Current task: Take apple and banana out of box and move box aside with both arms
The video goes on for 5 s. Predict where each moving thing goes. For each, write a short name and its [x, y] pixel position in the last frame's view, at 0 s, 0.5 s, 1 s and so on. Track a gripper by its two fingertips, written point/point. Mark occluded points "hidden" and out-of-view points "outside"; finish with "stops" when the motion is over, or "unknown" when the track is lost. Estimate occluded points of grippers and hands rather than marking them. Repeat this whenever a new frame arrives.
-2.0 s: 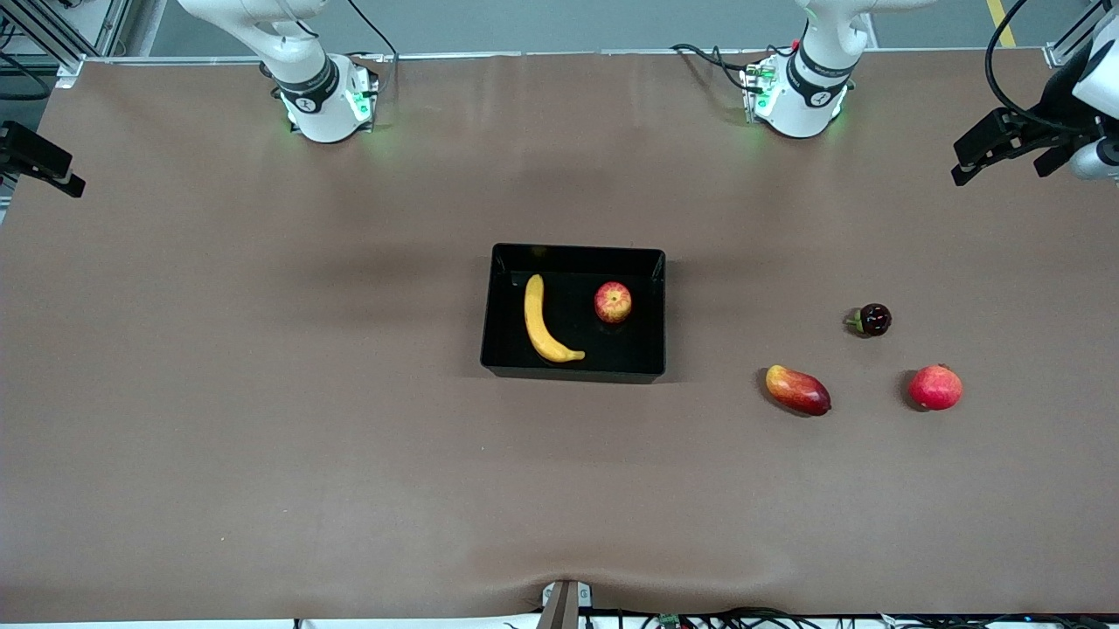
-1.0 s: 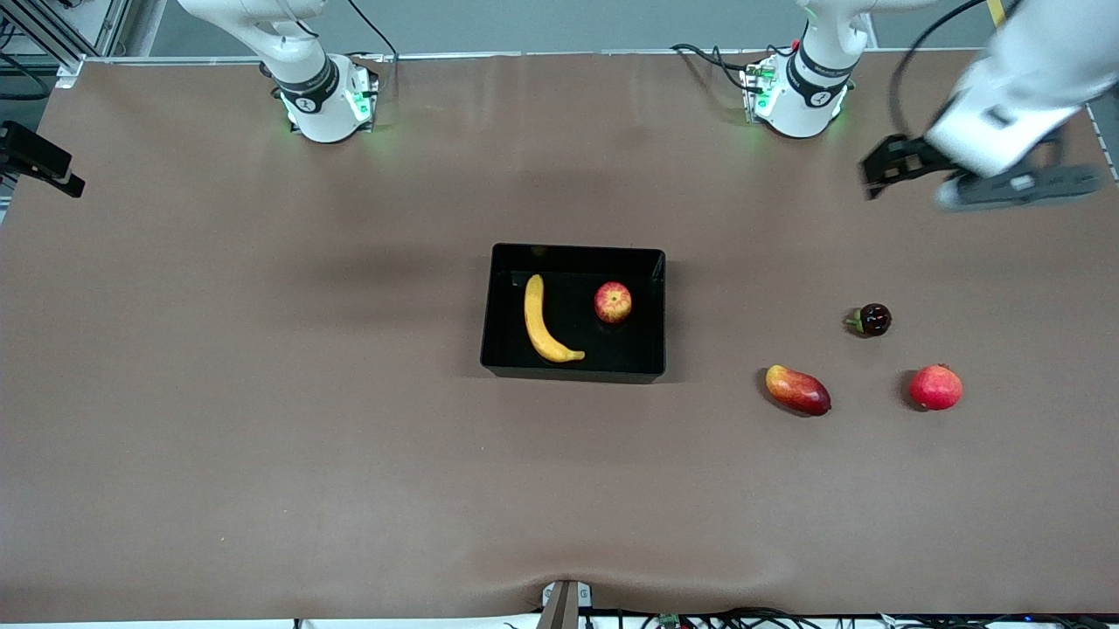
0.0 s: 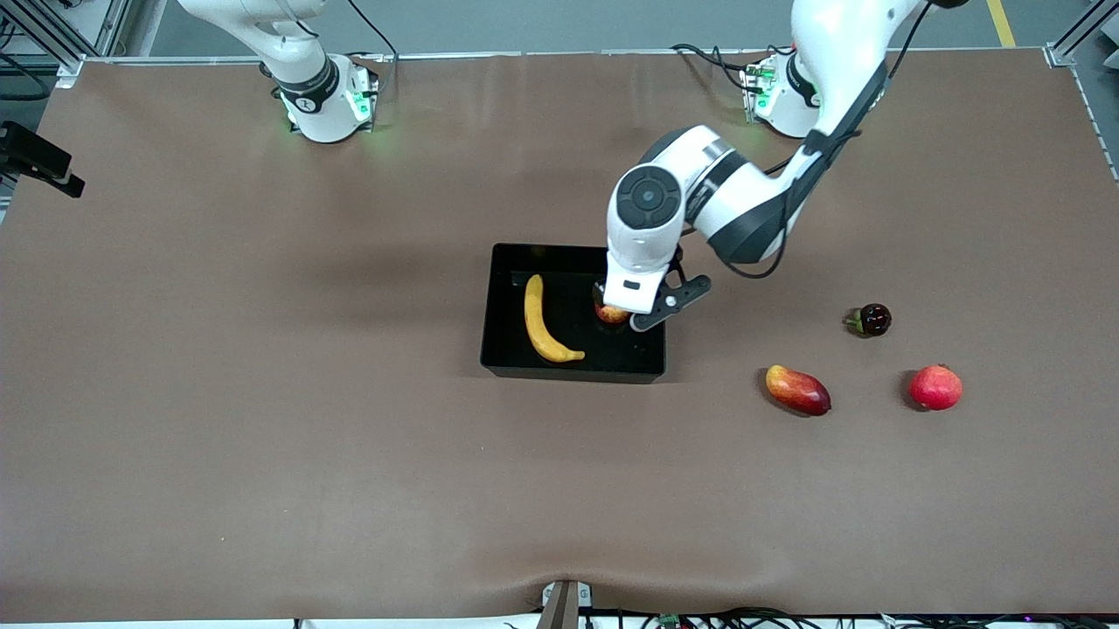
red-yellow apple: [612, 302] hidden hidden hidden hidden [828, 368] [871, 393] [881, 407] stops
robot's left gripper: [612, 298]/[655, 272] [598, 306]/[638, 281] [594, 308]/[632, 284] [593, 308]/[622, 290] [644, 309]/[679, 286] [851, 369]/[891, 350] [869, 399]/[903, 385] [862, 409]/[895, 398] [862, 410]/[908, 396] [790, 373]/[845, 363] [618, 316]/[669, 301]

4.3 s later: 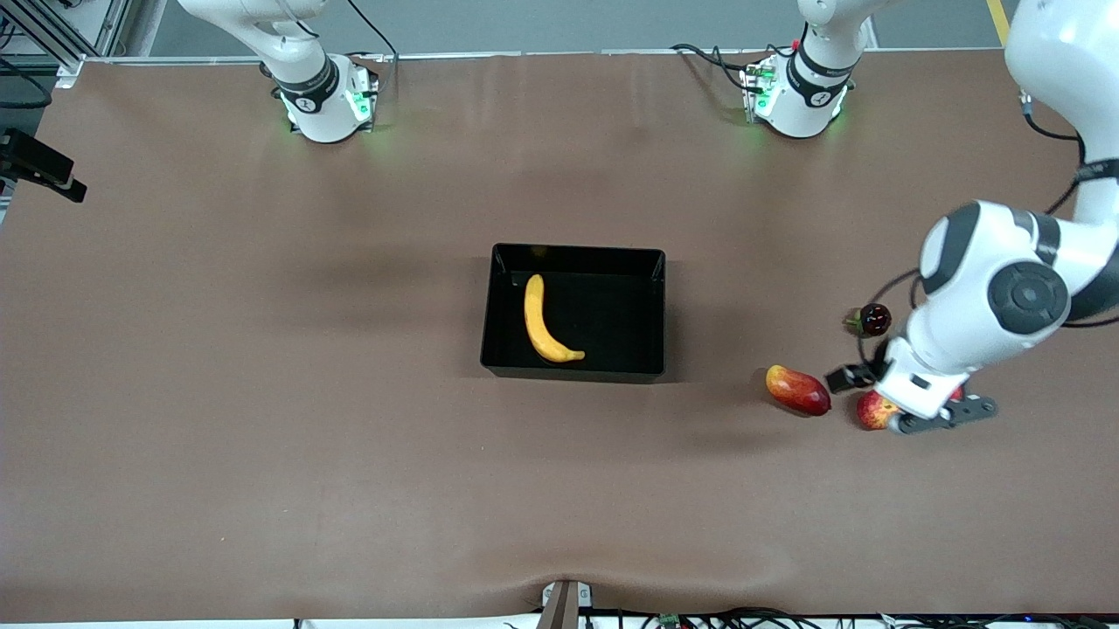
yellow banana: [544, 325] [544, 325] [544, 325] [544, 325] [548, 324] [551, 322] [559, 309] [665, 330] [783, 393] [874, 457] [867, 467]
robot's left gripper: [837, 389]/[891, 377] [665, 330]/[718, 318] [580, 332]/[625, 311] [524, 321]/[566, 304] [524, 322]/[563, 307] [531, 318]/[547, 312] [532, 309]/[551, 301] [625, 322]/[647, 311] [794, 397]/[809, 379] [866, 476]/[873, 457] [860, 482]/[869, 466]
robot's right gripper: [4, 190]/[81, 195] [6, 192]/[82, 196] [10, 197]/[86, 201] [9, 196]/[85, 201] [6, 196]/[83, 201] outside/[63, 201] [7, 203]/[81, 211] [54, 232]/[124, 235] [141, 248]/[206, 248] [208, 261]/[268, 261] [279, 285]/[336, 283]

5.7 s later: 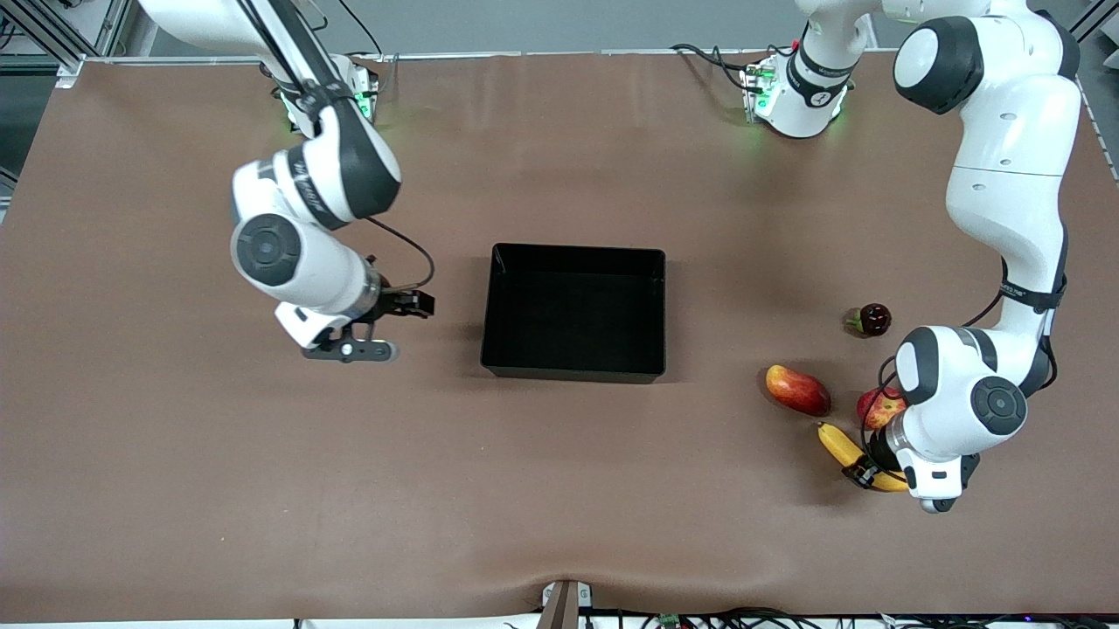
black box: [573, 313] [573, 313] [573, 313] [573, 313] [579, 316] [534, 321] [457, 324] [367, 320] [287, 317] [255, 323] [252, 325]
robot's left gripper: [848, 474]/[858, 459] [852, 493]/[880, 459] [906, 439]/[953, 408] [965, 318]/[1036, 297] [1009, 232]/[1088, 218] [983, 203]/[1061, 190] [983, 191]/[1060, 178] [957, 184]/[1032, 175] [943, 182]/[1019, 174] [948, 186]/[1024, 178] [944, 193]/[1019, 185]
robot's right gripper: [369, 311]/[421, 312] [422, 320]/[472, 322] [457, 321]/[504, 323] [481, 321]/[501, 322] [491, 326]/[493, 326] [442, 321]/[445, 321] [358, 327]/[361, 327] [273, 327]/[276, 328] [189, 323]/[192, 324] [163, 328]/[165, 329] [165, 332]/[169, 333]

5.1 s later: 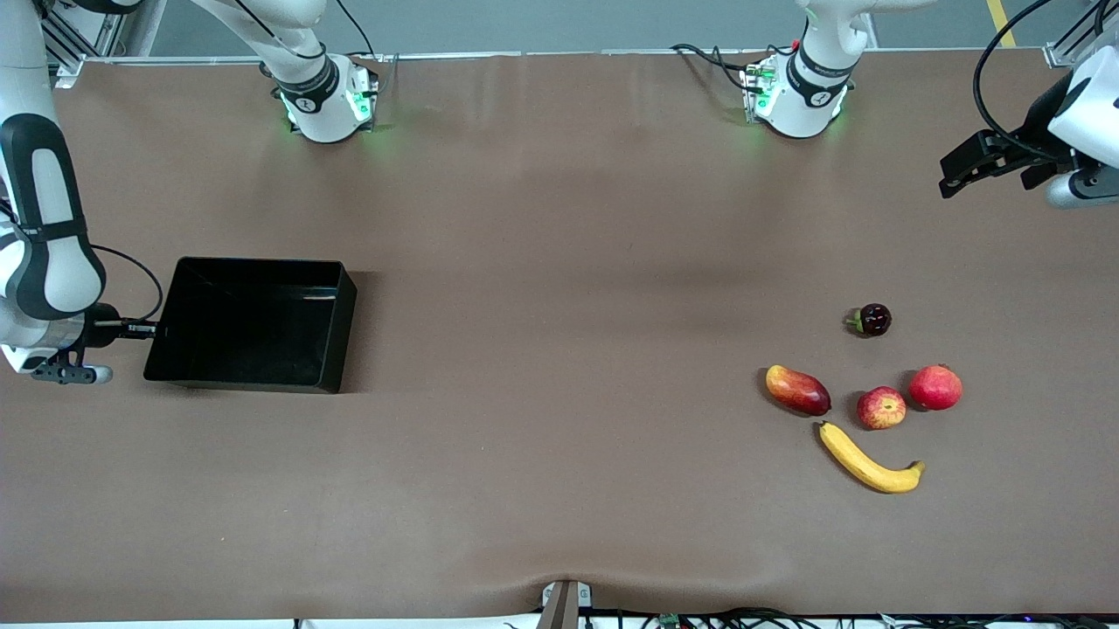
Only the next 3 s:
robot's left gripper: [944, 192]/[1019, 184] [943, 193]/[1018, 185] [947, 186]/[1021, 177] [956, 174]/[1032, 165] stops
robot's right gripper: [165, 332]/[170, 333] [140, 331]/[170, 331] [69, 349]/[118, 342] [1, 336]/[59, 326] outside/[14, 239] outside/[41, 182] outside/[60, 165]

